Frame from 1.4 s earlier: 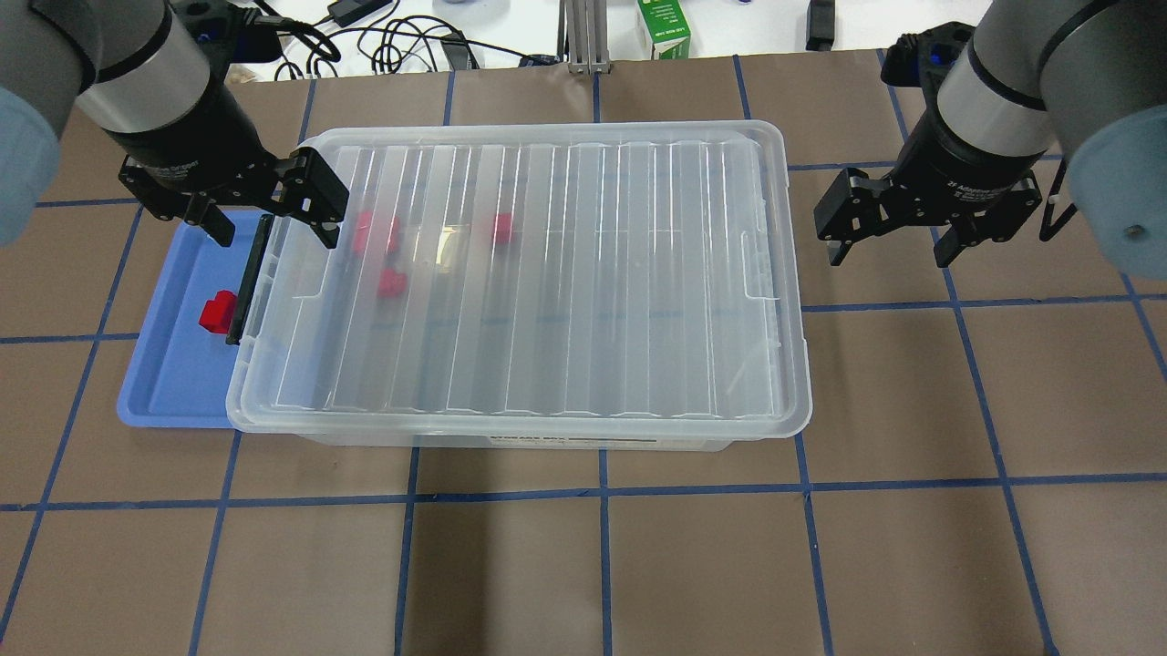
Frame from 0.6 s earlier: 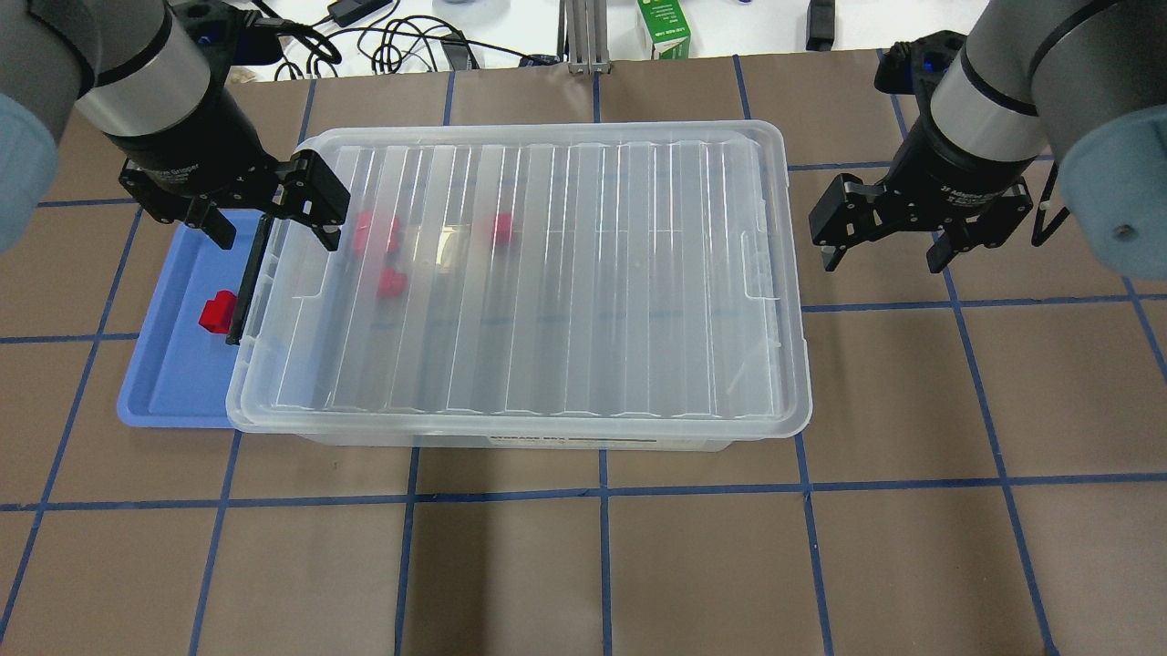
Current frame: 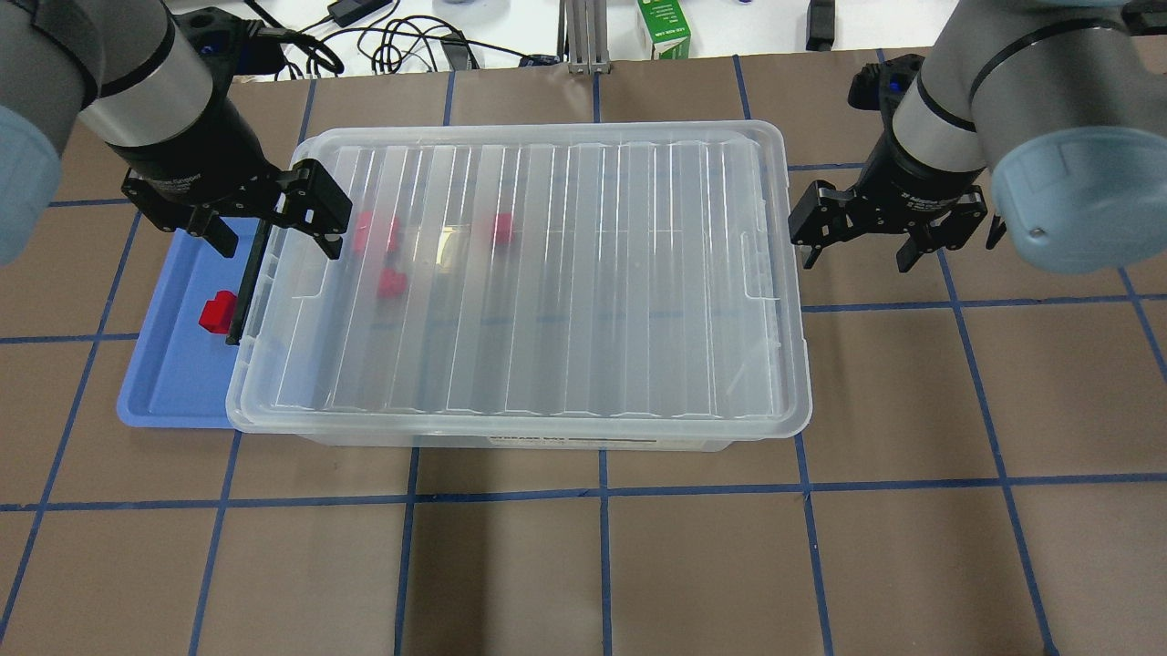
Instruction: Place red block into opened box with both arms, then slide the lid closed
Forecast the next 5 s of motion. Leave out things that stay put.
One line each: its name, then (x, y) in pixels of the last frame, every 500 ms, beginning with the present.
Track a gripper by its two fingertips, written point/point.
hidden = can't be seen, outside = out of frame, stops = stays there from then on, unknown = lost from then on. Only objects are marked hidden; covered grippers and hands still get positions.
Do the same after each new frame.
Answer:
clear plastic lid: (532, 277) (532, 277) (532, 277) (532, 277) (540, 275) (548, 275) (587, 273) (620, 271) (643, 270) (659, 270) (682, 269)
robot's right gripper: (811, 260)/(899, 265) (793, 251)/(876, 258) (771, 247)/(849, 254) (780, 250)/(858, 255) (784, 262)/(862, 265) (788, 261)/(865, 264) (822, 261)/(899, 260) (855, 258)/(933, 258) (877, 256)/(955, 253) (887, 253)/(966, 248) (923, 253)/(1003, 247)

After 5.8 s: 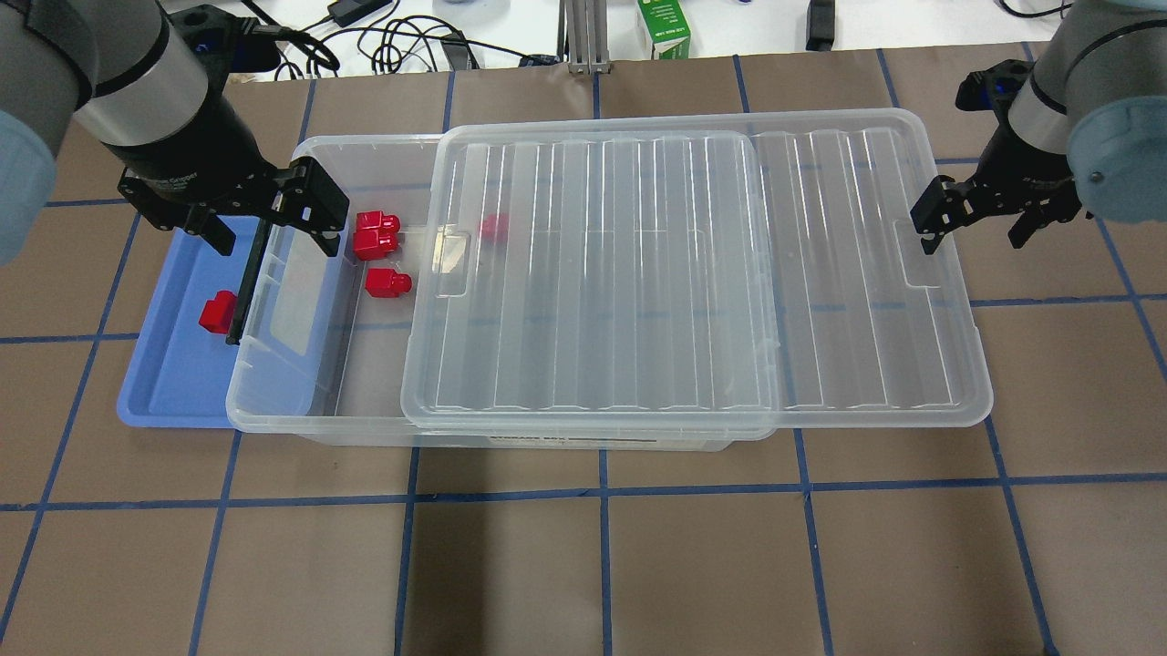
red block: (219, 313) (219, 313) (219, 313) (219, 313) (219, 313) (219, 313) (219, 313) (219, 313) (219, 313) (205, 302) (180, 272)
robot's left gripper: (242, 242)/(336, 243) (241, 242)/(336, 242) (241, 242)/(336, 242) (221, 234)/(314, 236) (142, 232)/(218, 236) (117, 265)/(175, 274) (148, 286)/(201, 294) (175, 296)/(226, 297) (197, 308)/(241, 307) (209, 300)/(229, 300) (177, 269)/(199, 270)
robot's right gripper: (930, 246)/(1011, 241) (941, 211)/(1026, 206) (945, 177)/(1040, 171) (922, 176)/(1020, 164) (918, 172)/(1018, 163) (885, 169)/(986, 165) (854, 174)/(953, 166) stops

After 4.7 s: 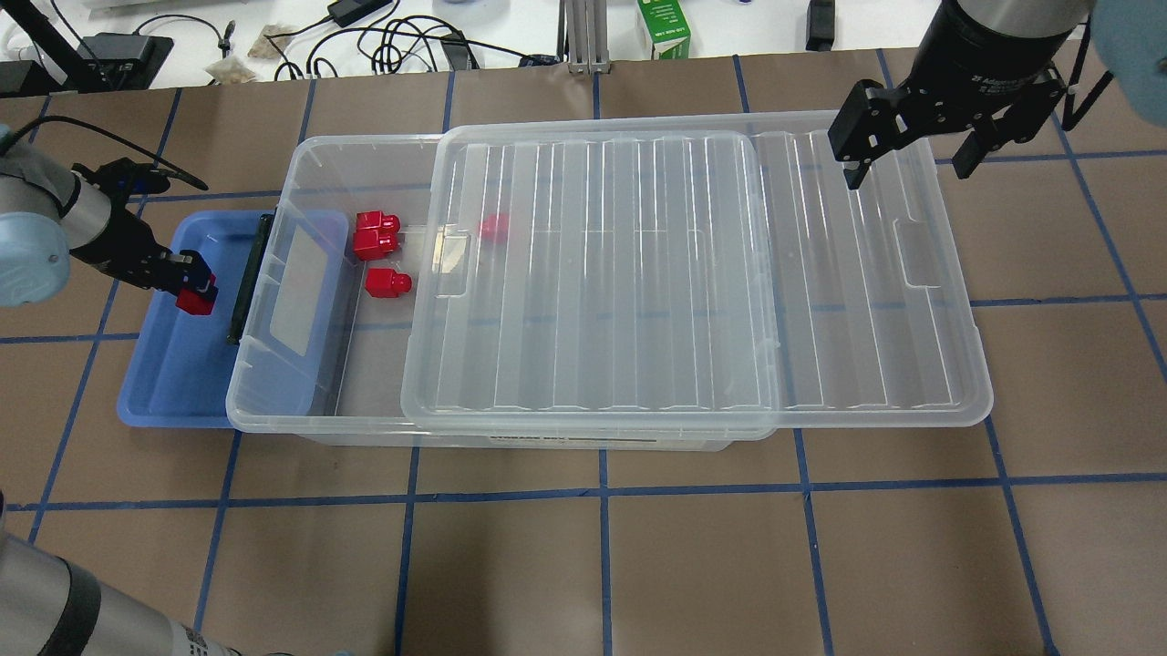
red block: (197, 295) (189, 261) (276, 254) (324, 293) (347, 314) (354, 326) (364, 333) (373, 341) (380, 346) (387, 351) (388, 352)
robot's left gripper: (198, 291)/(218, 291) (182, 247)/(205, 247) (277, 248)/(303, 247) (326, 290)/(351, 288) (351, 307)/(376, 305) (349, 320)/(373, 319) (359, 328)/(383, 327) (367, 337)/(391, 336) (363, 338)/(397, 336) (337, 310)/(395, 307) (285, 248)/(361, 244)
robot's right gripper: (854, 180)/(954, 171) (854, 180)/(954, 171) (854, 182)/(954, 173) (854, 184)/(953, 175) (852, 191)/(950, 182) (851, 194)/(949, 185) (850, 196)/(948, 187) (849, 199)/(947, 190) (850, 199)/(947, 190) (851, 196)/(948, 187) (889, 192)/(984, 189)

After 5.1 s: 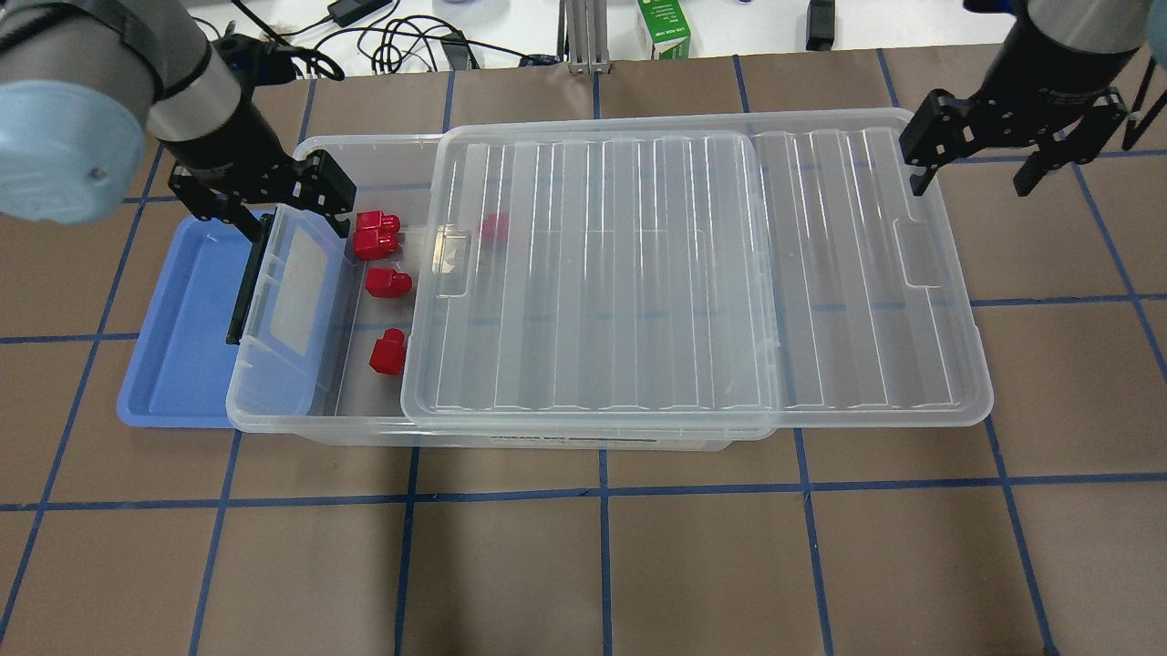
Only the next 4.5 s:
clear plastic lid: (698, 268) (698, 268) (698, 268) (698, 268) (691, 268) (661, 269) (612, 271) (576, 274) (552, 277) (541, 277)
robot's left gripper: (269, 233)/(349, 228) (251, 205)/(341, 205) (260, 211)/(350, 212) (249, 211)/(340, 212) (238, 213)/(330, 215) stops
robot's right gripper: (916, 189)/(1011, 189) (995, 202)/(1090, 202) (994, 227)/(1081, 226) (970, 256)/(1053, 255) (958, 257)/(1039, 257) (921, 254)/(999, 253) (874, 256)/(952, 254) (837, 263)/(913, 257) (816, 268)/(891, 259) (804, 269)/(879, 258)

